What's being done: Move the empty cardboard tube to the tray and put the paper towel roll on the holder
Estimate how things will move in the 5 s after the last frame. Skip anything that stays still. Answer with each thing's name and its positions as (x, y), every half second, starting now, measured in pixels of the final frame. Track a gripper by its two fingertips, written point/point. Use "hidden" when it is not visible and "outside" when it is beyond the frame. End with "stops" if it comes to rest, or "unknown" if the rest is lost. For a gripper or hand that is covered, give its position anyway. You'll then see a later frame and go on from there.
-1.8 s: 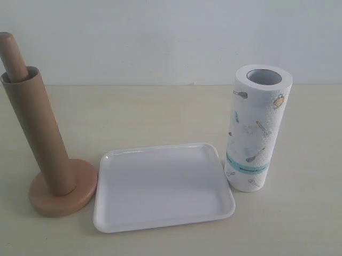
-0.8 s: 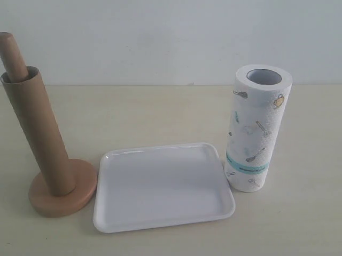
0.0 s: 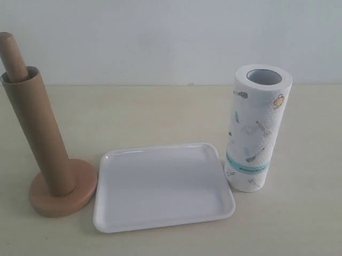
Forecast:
brown cardboard tube: (41, 131) (41, 131) (41, 131) (41, 131) (41, 131) (41, 131) (41, 131) (37, 115) (25, 71) (12, 24) hidden
robot's left gripper: outside outside outside outside outside (14, 125)/(32, 130) (26, 126)/(69, 139) (45, 128)/(67, 136) (19, 53)/(45, 61) outside outside

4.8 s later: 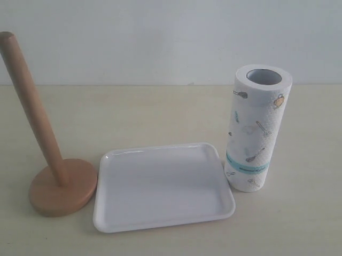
brown cardboard tube: hidden (10, 3) (48, 3) (95, 5) (126, 21) (153, 77) (143, 142) (156, 166) (157, 171) (162, 172) (164, 176)
robot's left gripper: outside outside outside outside outside (146, 77)/(161, 107) (144, 134)/(150, 163) (160, 154)/(163, 182) (160, 162)/(161, 189) (166, 161)/(167, 187) (169, 165)/(170, 192)

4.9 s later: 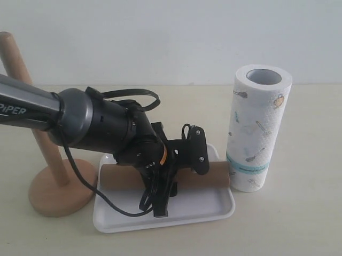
brown cardboard tube: (165, 176) (163, 177) (163, 178) (162, 189) stops
robot's left gripper: (169, 165)/(170, 192) (165, 164)/(167, 195) (164, 147)/(169, 185) (165, 113)/(173, 156) (153, 20)/(164, 39) outside outside stops

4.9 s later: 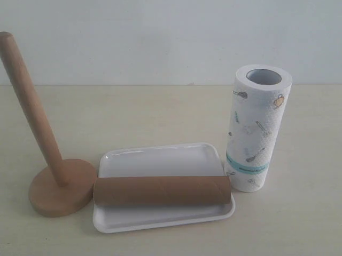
robot's right gripper: outside outside outside outside outside outside (311, 121)/(312, 120) (297, 137)/(297, 137) (264, 140)/(314, 125) (248, 131)/(294, 113) (234, 126)/(274, 112)

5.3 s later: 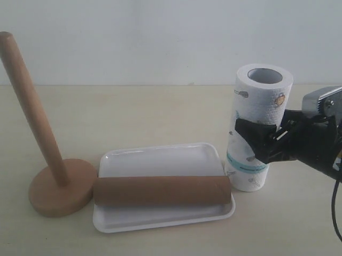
white printed paper towel roll: (257, 126) (257, 105) (240, 44) (214, 0) hidden (13, 4) (10, 31) (18, 85) (31, 122) (39, 125) (41, 126)
robot's right gripper: (238, 125)/(268, 114) (237, 123)/(267, 113) (245, 11)/(279, 3) outside outside outside outside outside/(19, 31) outside/(36, 98) (10, 116)/(55, 100) (3, 118)/(62, 98)

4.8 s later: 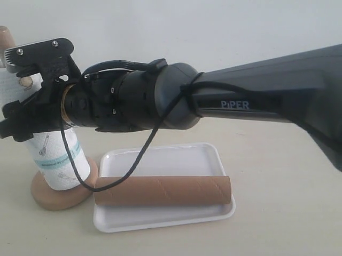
robot's right gripper: (10, 116)/(57, 100) (1, 108)/(61, 86) outside outside (149, 46)/outside (180, 96)/(208, 58) (180, 98)/(180, 97) (170, 83)/(171, 82) (175, 74)/(176, 73) (182, 127)/(183, 127) (220, 131)/(221, 131)

